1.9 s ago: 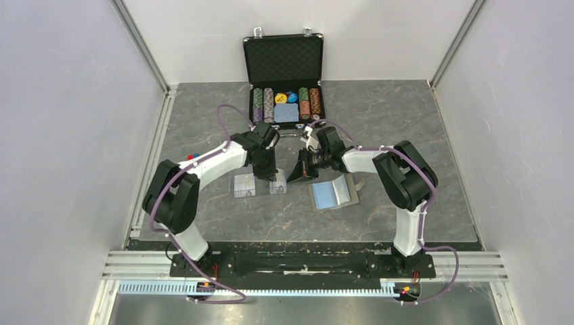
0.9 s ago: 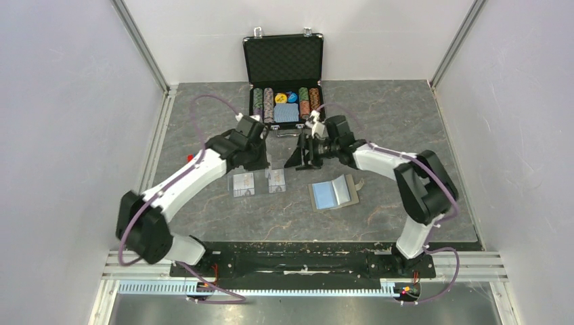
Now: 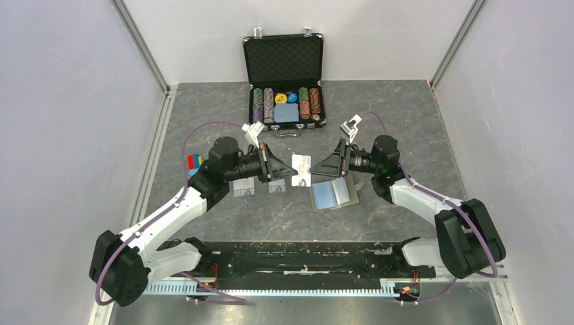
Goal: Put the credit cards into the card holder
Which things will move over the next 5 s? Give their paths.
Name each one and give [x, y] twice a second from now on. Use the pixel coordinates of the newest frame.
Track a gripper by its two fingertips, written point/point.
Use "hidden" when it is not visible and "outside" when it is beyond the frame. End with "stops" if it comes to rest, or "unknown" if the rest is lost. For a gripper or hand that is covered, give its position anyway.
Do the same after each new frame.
silver credit card: [301, 171] [304, 171] [311, 164] [332, 184] [338, 191] [339, 192] [339, 193] [337, 194] [337, 194] [335, 196] [330, 197]
robot's left gripper: [297, 172]/[297, 172] [299, 172]/[300, 171] [293, 186]/[297, 184] [307, 198]/[311, 196] [305, 207]/[309, 206] [308, 204]/[311, 204] [308, 204]/[310, 204] stops
robot's right gripper: [310, 170]/[311, 171] [306, 172]/[306, 172] [314, 165]/[314, 165] [335, 187]/[335, 187] [340, 193]/[340, 193] [341, 192]/[341, 192] [336, 198]/[336, 198] [335, 195]/[335, 195] [334, 194]/[334, 194] [332, 198]/[332, 198] [327, 198]/[329, 199]

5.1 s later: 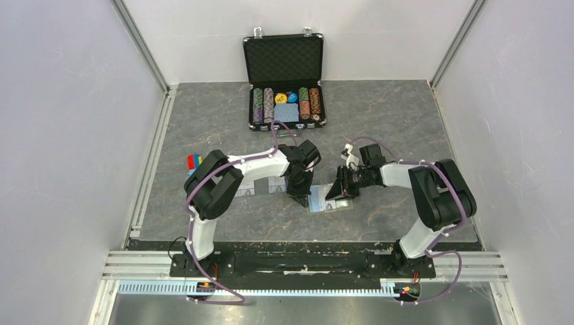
silver credit card: [329, 198] [329, 198] [324, 198] [320, 198] [319, 198] [318, 198] [318, 198] [318, 198] [312, 195] [308, 192] hidden
card holder with blue sleeves: [329, 198] [329, 198] [328, 198] [327, 198] [327, 198] [326, 198] [326, 198] [326, 197] [321, 195] stops
robot's left gripper: [306, 206]/[306, 206] [307, 206]/[307, 206] [306, 206]/[306, 206] [305, 206]/[305, 206] [300, 201]/[308, 202] [304, 199]/[313, 198] [310, 195]/[317, 193] [307, 198]/[315, 197] [314, 194]/[315, 194] [312, 186]/[316, 186] [329, 197]/[337, 196]
robot's right gripper: [327, 198]/[330, 199] [328, 195]/[337, 196] [327, 200]/[328, 200] [319, 196]/[320, 197] [316, 196]/[325, 196] [323, 195]/[324, 195] [326, 202]/[326, 202] [326, 202]/[326, 202] [325, 202]/[325, 202] [330, 184]/[333, 184] [336, 177]/[340, 178]

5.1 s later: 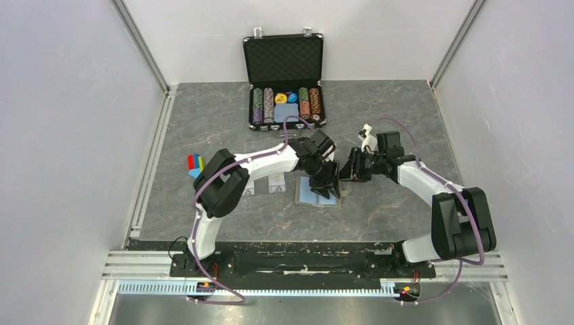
robot's left gripper: [329, 197]/[339, 197] [321, 183]/[333, 182] [273, 173]/[283, 167] [262, 183]/[271, 179] [270, 186]/[271, 185] [272, 181]/[272, 181] [277, 178]/[278, 178] [282, 177]/[284, 177] [264, 182]/[279, 180] [260, 179]/[269, 178] [272, 181]/[275, 181]
robot's right gripper: [336, 177]/[341, 178] [331, 175]/[339, 177] [303, 177]/[314, 178] [286, 183]/[294, 184] [285, 182]/[287, 182] [286, 182]/[287, 182] [286, 182]/[287, 182] [286, 182]/[287, 182] [290, 188]/[291, 188] stops

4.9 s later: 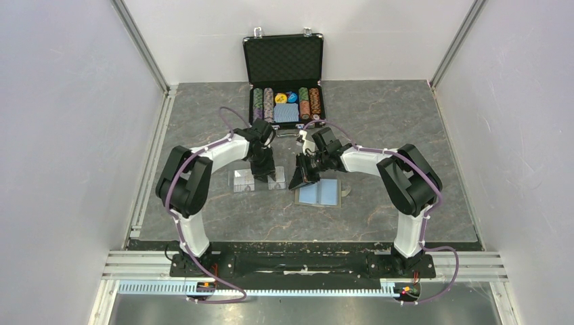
robot's left gripper: [269, 181]/[275, 180] [275, 182]/[279, 181] [274, 182]/[281, 182] [270, 181]/[276, 180] [277, 181]/[277, 181] [274, 181]/[277, 181] [271, 178]/[283, 177] [269, 179]/[279, 178] [276, 182]/[276, 182] [278, 179]/[278, 179] [284, 174]/[286, 173]

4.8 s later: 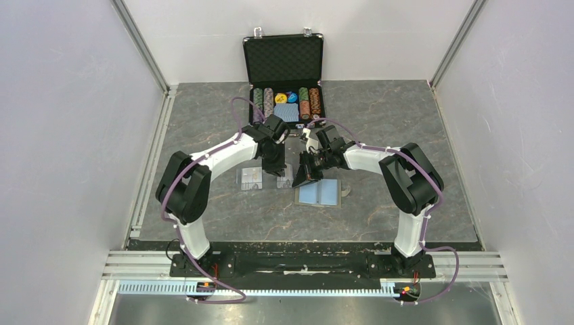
silver credit card: [284, 177] [284, 177] [292, 162] [306, 165] [313, 167] [317, 174] [323, 185] [326, 190] stops
clear plastic card stand: [267, 178] [267, 178] [267, 177] [267, 177] [267, 177] [267, 177] [267, 177] [259, 176] [251, 176] stops
robot's left gripper: [282, 175]/[284, 175] [288, 174]/[288, 174] [285, 158]/[285, 158] [302, 172]/[302, 172] [311, 170]/[311, 170] [304, 177]/[309, 175] [304, 176]/[312, 175] [290, 184]/[293, 184] [287, 189]/[292, 189] [291, 194]/[295, 195] [292, 196]/[294, 196]
robot's right gripper: [293, 186]/[294, 186] [293, 185]/[294, 186] [298, 169]/[308, 168] [318, 168]/[322, 167] [316, 167]/[316, 168] [316, 174]/[316, 174] [324, 189]/[324, 189] stops

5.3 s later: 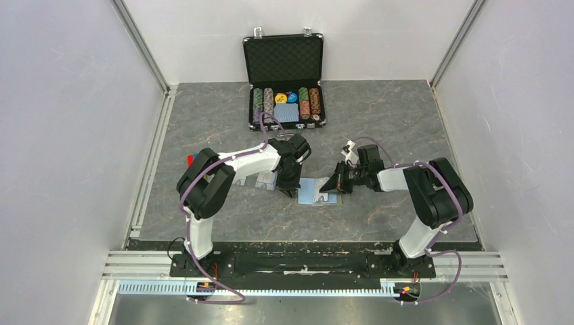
silver credit card: [322, 190] [319, 191] [317, 191] [318, 191] [319, 190] [319, 190] [315, 191] [311, 191] stops
robot's left gripper: [293, 197]/[295, 197] [293, 197]/[295, 197] [295, 197]/[295, 197] [296, 197]/[296, 197] [298, 197]/[298, 197] [298, 197]/[298, 197] [298, 197]/[298, 197] [298, 197]/[298, 197] [294, 176]/[309, 177] [277, 165]/[292, 160] [254, 165]/[268, 158]
robot's right gripper: [320, 191]/[320, 191] [318, 192]/[318, 192] [313, 193]/[314, 193] [313, 192]/[318, 193] [311, 192]/[324, 192] [317, 191]/[331, 190] [317, 194]/[321, 193] [314, 195]/[317, 195] [309, 183]/[322, 180] [310, 170]/[326, 169] [297, 174]/[310, 173]

